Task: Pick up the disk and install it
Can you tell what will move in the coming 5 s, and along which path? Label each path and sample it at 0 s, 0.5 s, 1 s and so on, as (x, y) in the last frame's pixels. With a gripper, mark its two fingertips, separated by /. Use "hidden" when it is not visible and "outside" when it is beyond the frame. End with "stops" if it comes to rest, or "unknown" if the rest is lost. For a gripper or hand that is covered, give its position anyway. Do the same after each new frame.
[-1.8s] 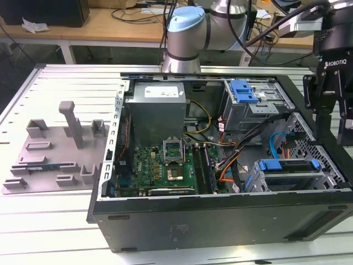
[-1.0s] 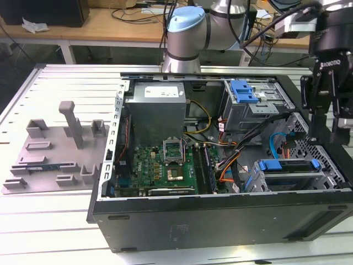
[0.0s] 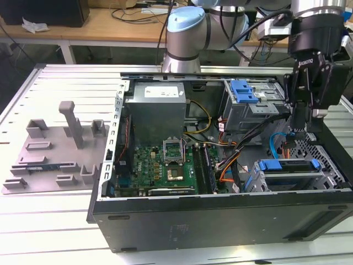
gripper: (299, 127)/(315, 131) (298, 128)/(313, 132) (295, 130)/(307, 134) (297, 131)/(304, 133) (296, 133)/(303, 134) stops

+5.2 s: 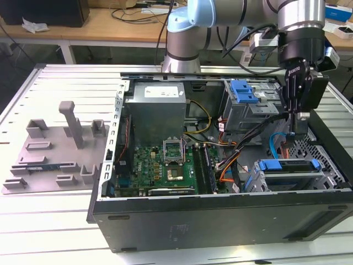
gripper: (298, 133)/(301, 133) (296, 135)/(299, 135) (295, 133)/(297, 133) (296, 135)/(299, 135) (296, 134)/(299, 134) (296, 135)/(299, 135) (293, 134)/(296, 135) stops

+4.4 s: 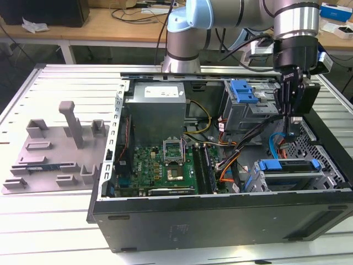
gripper: (291, 135)/(294, 136) (291, 135)/(294, 136) (290, 133)/(295, 134) (292, 120)/(296, 120) (290, 122)/(294, 123) (292, 127)/(297, 127) (291, 128)/(295, 129) stops

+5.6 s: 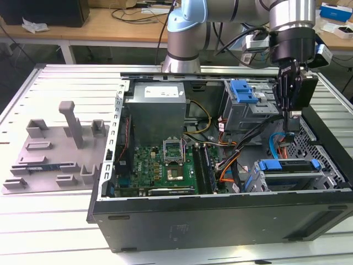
black SATA power connector: (285, 144) (288, 144) (288, 145) (289, 146) (294, 149) (295, 150) (293, 148) (291, 146) stops
gripper: (291, 131)/(293, 131) (295, 131)/(297, 132) (298, 137)/(300, 138) (295, 141)/(297, 142) (299, 146)/(301, 147) (300, 149)/(302, 150) (295, 146)/(297, 147) (294, 142)/(296, 144) (296, 140)/(298, 142) (297, 139)/(299, 141) (298, 142)/(299, 144)

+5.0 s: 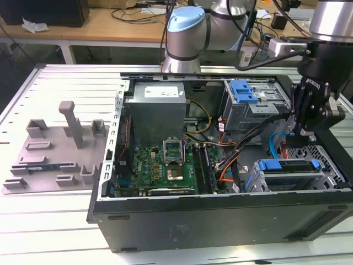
black SATA power connector: (288, 145) (292, 147) (297, 149) (298, 151) (300, 152) (300, 151) stops
gripper: (298, 142)/(299, 144) (298, 144)/(300, 147) (300, 147)/(301, 149) (301, 150)/(303, 152) (302, 152)/(304, 155) (304, 151)/(306, 153) (305, 148)/(306, 150) stops

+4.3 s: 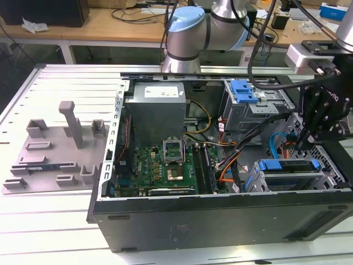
black SATA power connector: (299, 146) (301, 148) (302, 149) (302, 150) stops
gripper: (303, 143)/(304, 146) (303, 145)/(305, 148) (303, 146)/(305, 149) (305, 148)/(307, 151) stops

